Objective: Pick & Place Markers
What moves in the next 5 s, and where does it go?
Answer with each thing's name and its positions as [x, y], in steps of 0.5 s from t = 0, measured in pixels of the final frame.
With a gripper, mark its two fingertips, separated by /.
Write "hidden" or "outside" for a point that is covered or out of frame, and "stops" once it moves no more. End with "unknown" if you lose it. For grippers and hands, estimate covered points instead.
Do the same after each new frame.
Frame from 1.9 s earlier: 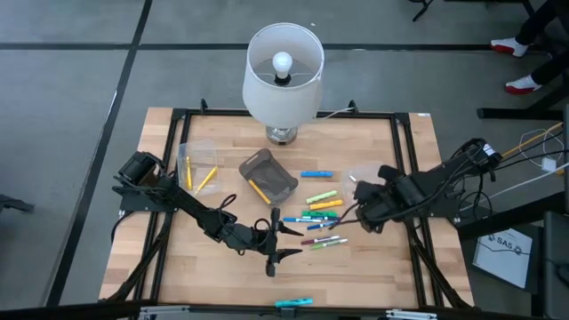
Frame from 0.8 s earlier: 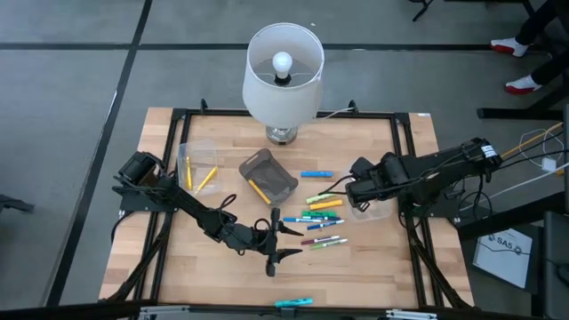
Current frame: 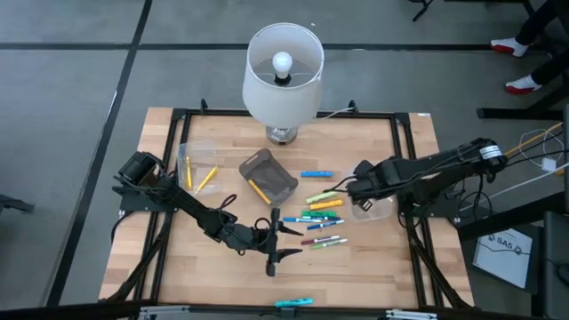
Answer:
robot's left gripper: [304, 235]/[303, 249] [304, 233]/[304, 247] [305, 230]/[305, 244] [306, 228]/[305, 242] [306, 228]/[305, 242] [306, 228]/[305, 242] [306, 228]/[305, 242] [306, 225]/[305, 239] [295, 214]/[300, 228] [270, 230]/[267, 244] [238, 214]/[233, 227]
robot's right gripper: [372, 185]/[373, 183] [367, 192]/[368, 191] [365, 191]/[366, 190] [362, 187]/[364, 186] [358, 188]/[363, 185] [358, 193]/[363, 188] [348, 193]/[353, 188] [322, 216]/[323, 209] [319, 246]/[318, 238] [321, 257]/[320, 248] [322, 256]/[321, 248]

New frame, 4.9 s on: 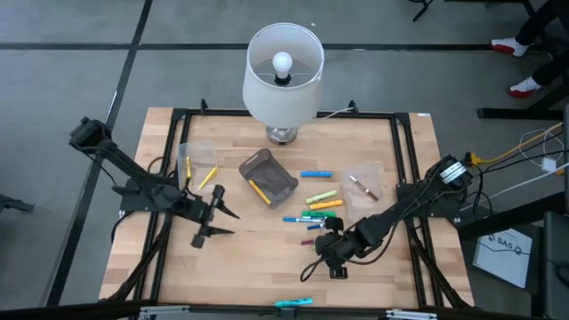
maroon and white marker: [320, 240] [320, 240] [320, 240] [320, 240] [320, 240] [320, 240] [319, 241] [317, 243] [312, 241] [303, 233] [309, 225]
green and white marker: [329, 244] [329, 244] [329, 244] [329, 244] [329, 244] [331, 246] [339, 257] [347, 268] [359, 273] [369, 277] [373, 279]
robot's left gripper: [241, 219]/[236, 232] [233, 192]/[229, 205] [231, 183]/[229, 195] [225, 179]/[224, 191] stops
robot's right gripper: [322, 257]/[321, 249] [322, 253]/[322, 245] [323, 251]/[322, 243] [325, 249]/[324, 241] [321, 244]/[321, 236] [321, 243]/[321, 235] [321, 244]/[321, 237] [318, 244]/[318, 242] [312, 243]/[312, 241] [305, 233]/[305, 231] [311, 226]/[312, 225]

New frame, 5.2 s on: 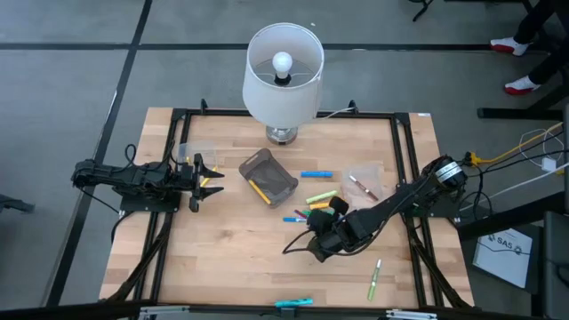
maroon and white marker: [311, 221] [316, 207] [325, 199] [338, 199] [352, 198] [361, 199] [363, 201] stops
green and white marker: [374, 279] [369, 277] [364, 275] [358, 271] [352, 268] [349, 266] [350, 266] [354, 269] [352, 268] hidden hidden
robot's right gripper: [313, 222]/[314, 221] [314, 207]/[315, 206] [327, 196]/[328, 195] [345, 188]/[346, 187] [360, 190]/[361, 189] [366, 194]/[367, 193] [365, 194]/[370, 192] [355, 189]/[359, 186] [324, 206]/[327, 202] [312, 239]/[311, 233] [309, 269]/[307, 263]

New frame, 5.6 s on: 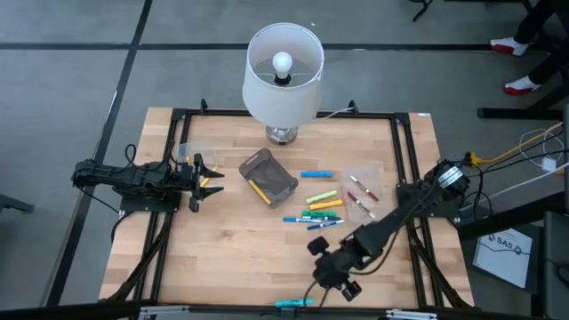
green and white marker: hidden hidden hidden [350, 267] hidden hidden [345, 274] [314, 277] [306, 273] [301, 271] [300, 270]
robot's right gripper: [324, 283]/[319, 277] [343, 287]/[333, 275] [355, 278]/[346, 268] [354, 272]/[346, 262] [357, 271]/[349, 263] [353, 269]/[351, 266] [344, 272]/[343, 270] [309, 279]/[309, 278] [305, 269]/[305, 269] [294, 269]/[294, 265] [292, 268]/[292, 264]

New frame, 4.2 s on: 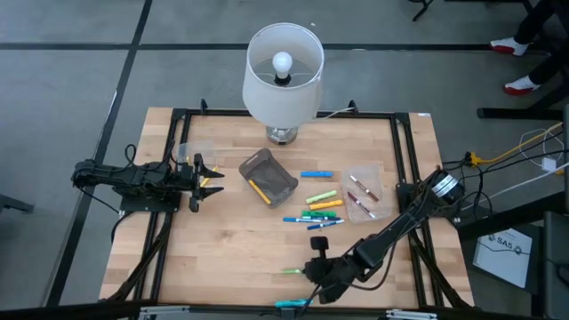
robot's right gripper: [301, 271]/[301, 270] [293, 269]/[293, 264] [295, 269]/[295, 267] [293, 270]/[293, 269] [295, 280]/[294, 277] [297, 275]/[295, 263] [298, 272]/[297, 262] [298, 268]/[298, 263] [297, 267]/[297, 265] [297, 264]/[297, 262] [299, 258]/[299, 256]

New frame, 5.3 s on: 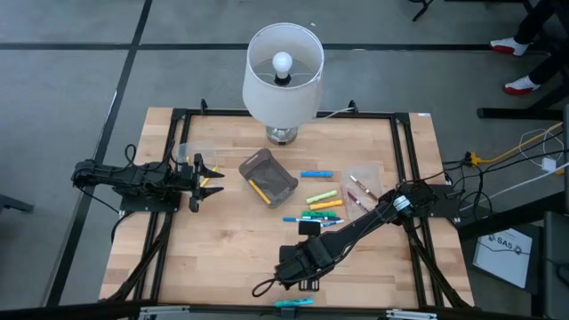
robot's right gripper: [304, 255]/[304, 253] [305, 242]/[306, 240] [304, 236]/[305, 233] [333, 210]/[334, 208] [348, 197]/[350, 196] [359, 190]/[360, 189] [360, 191]/[362, 190] [359, 190]/[360, 189] [358, 194]/[362, 192] [358, 190]/[360, 188] [331, 195]/[333, 193]

